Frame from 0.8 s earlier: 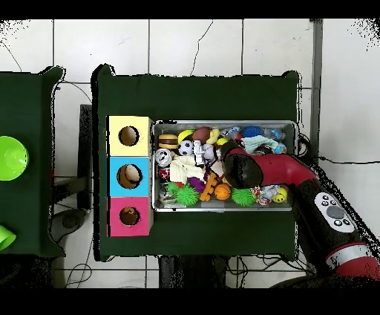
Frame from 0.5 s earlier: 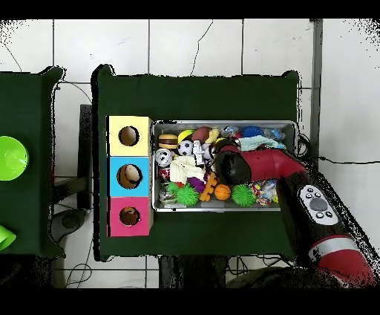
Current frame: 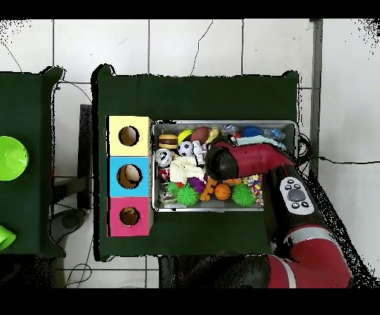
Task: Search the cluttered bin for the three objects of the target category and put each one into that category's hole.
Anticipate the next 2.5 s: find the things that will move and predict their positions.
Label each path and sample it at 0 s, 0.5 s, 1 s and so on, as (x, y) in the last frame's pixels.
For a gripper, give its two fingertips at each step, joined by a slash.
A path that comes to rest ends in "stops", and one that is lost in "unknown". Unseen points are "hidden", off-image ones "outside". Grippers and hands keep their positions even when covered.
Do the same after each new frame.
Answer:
gripper: (218, 140)/(228, 136) (220, 140)/(230, 136) (219, 141)/(229, 138) (220, 142)/(220, 142) (216, 179)/(216, 179) (229, 146)/(229, 146)

